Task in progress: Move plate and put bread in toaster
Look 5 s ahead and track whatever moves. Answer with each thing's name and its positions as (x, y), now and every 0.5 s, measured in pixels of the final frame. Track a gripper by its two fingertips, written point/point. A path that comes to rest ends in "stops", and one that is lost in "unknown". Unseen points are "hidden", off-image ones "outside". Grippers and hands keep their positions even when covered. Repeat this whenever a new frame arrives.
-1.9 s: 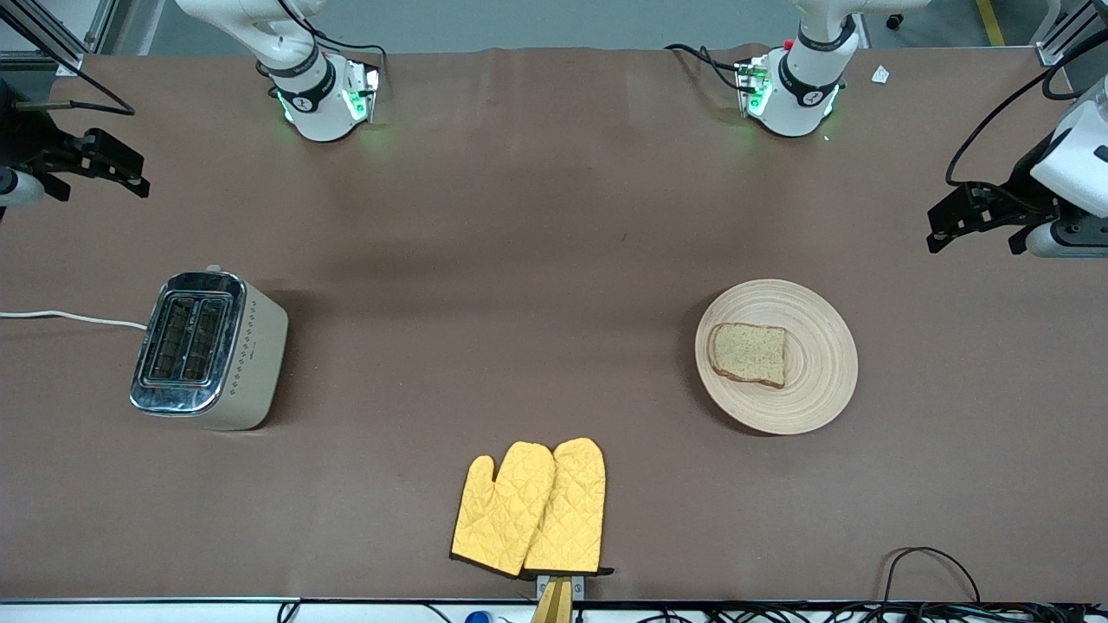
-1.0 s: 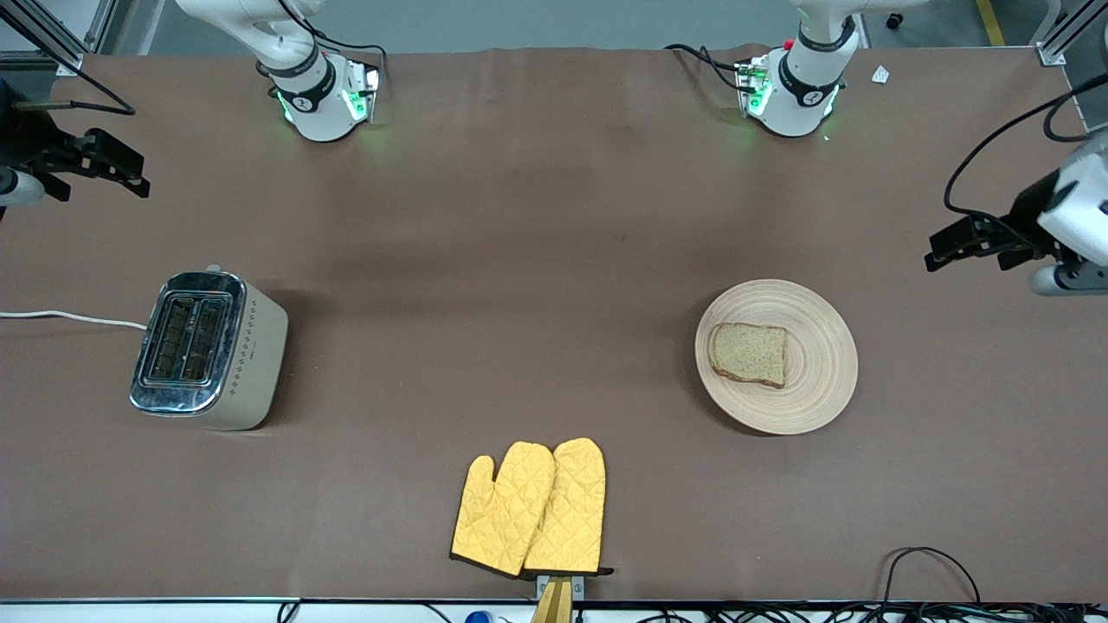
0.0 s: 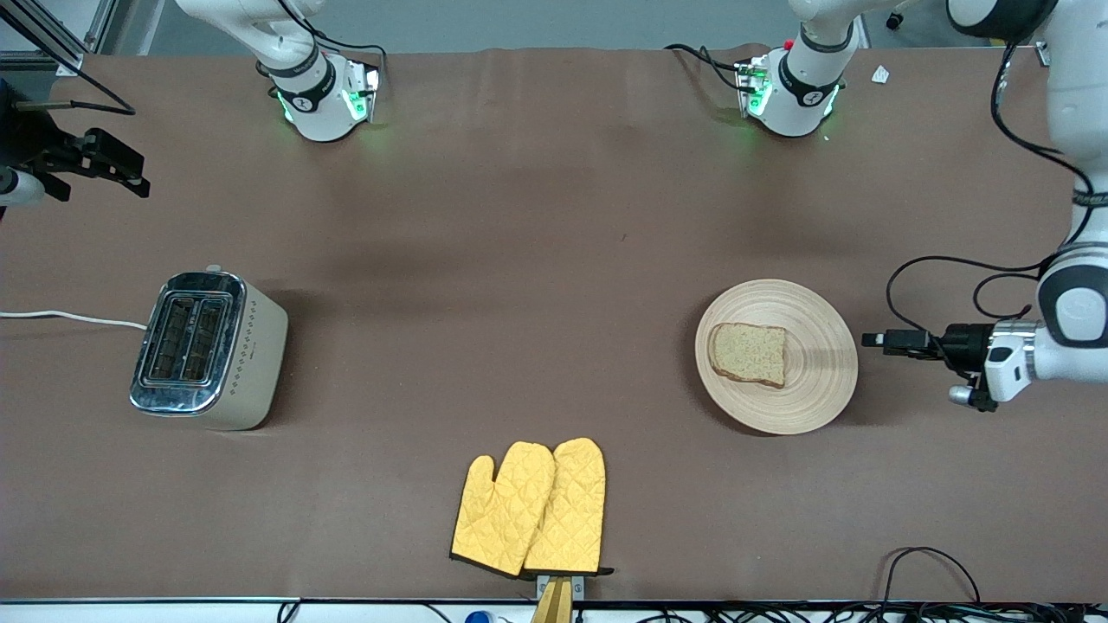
round wooden plate: (776, 356) (775, 356) (774, 355) (772, 353) (755, 350) (695, 356) (591, 372) (529, 365) (478, 353) (436, 343) (436, 343)
slice of bread: (748, 353) (747, 353) (747, 353) (745, 350) (729, 342) (669, 347) (566, 366) (505, 361) (454, 350) (414, 341) (414, 341)
robot's left gripper: (863, 340)/(882, 349) (843, 347)/(859, 358) (830, 348)/(841, 357) (828, 352)/(830, 354) (819, 357)/(820, 359) (757, 364)/(757, 365) (661, 377)/(662, 378) (552, 356)/(554, 357) (513, 340)/(515, 341) (494, 335)/(497, 336) (495, 347)/(514, 353)

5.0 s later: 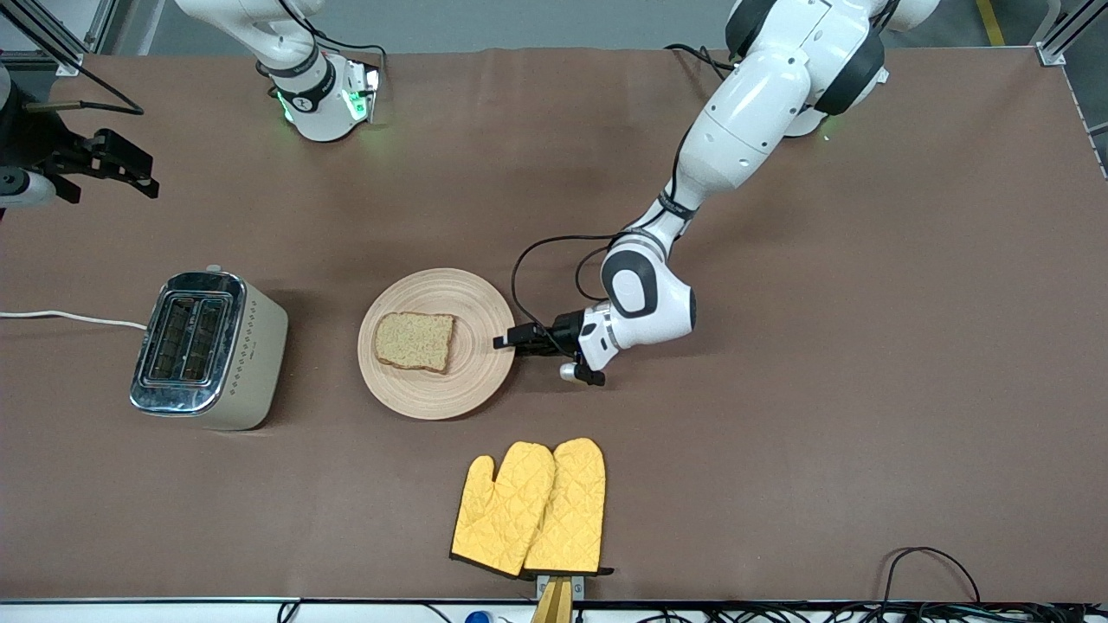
robot's left gripper: (494, 344)/(511, 350) (539, 377)/(568, 384) (635, 386)/(670, 398) (745, 375)/(793, 393) (867, 318)/(930, 335) (937, 280)/(1009, 291) (942, 255)/(1016, 260) (916, 230)/(990, 238) (923, 235)/(997, 241) (926, 252)/(1000, 256) (930, 254)/(1004, 258)
robot's right gripper: (82, 197)/(154, 192) (117, 215)/(184, 210) (240, 262)/(298, 260) (333, 305)/(384, 308) (359, 326)/(406, 331) (359, 331)/(400, 337) (363, 334)/(390, 339) (362, 337)/(386, 341) (365, 336)/(387, 340) (369, 336)/(387, 340) (378, 338)/(380, 338)

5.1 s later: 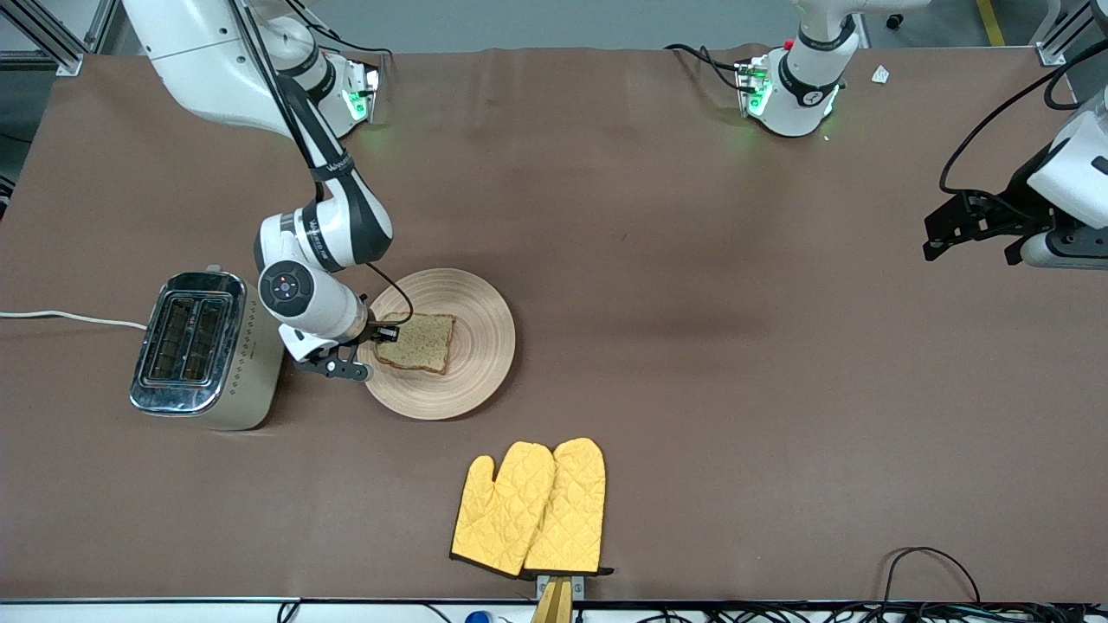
slice of bread: (414, 341) (411, 342) (362, 323) (274, 318) (228, 315) (189, 313) (161, 313) (166, 318) (172, 323) (180, 330) (188, 337)
robot's right gripper: (378, 338)/(380, 338) (375, 335)/(376, 335) (329, 308)/(331, 308) (245, 292)/(247, 292) (149, 297)/(150, 297) (153, 302)/(155, 302) (140, 306)/(141, 306) (142, 312)/(144, 313) (149, 318)/(151, 318) (160, 324)/(161, 324) (170, 327)/(197, 330)

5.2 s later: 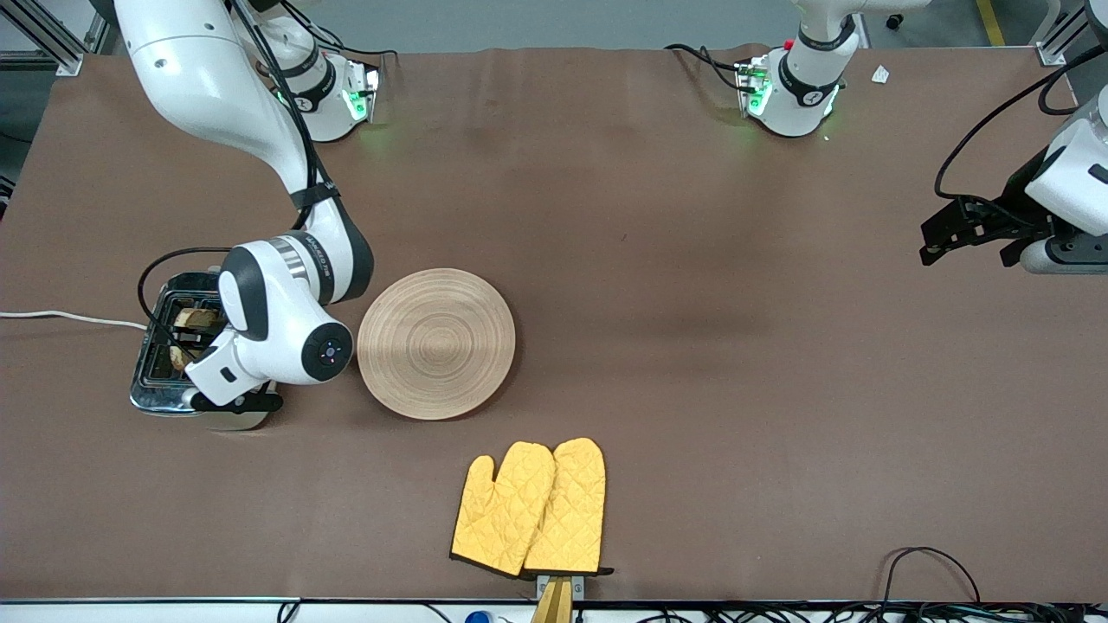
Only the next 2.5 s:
robot's right gripper: (166, 335)/(214, 339) (181, 329)/(251, 338) (129, 288)/(202, 301) (53, 250)/(128, 255) (49, 217)/(122, 219) (48, 219)/(118, 217)

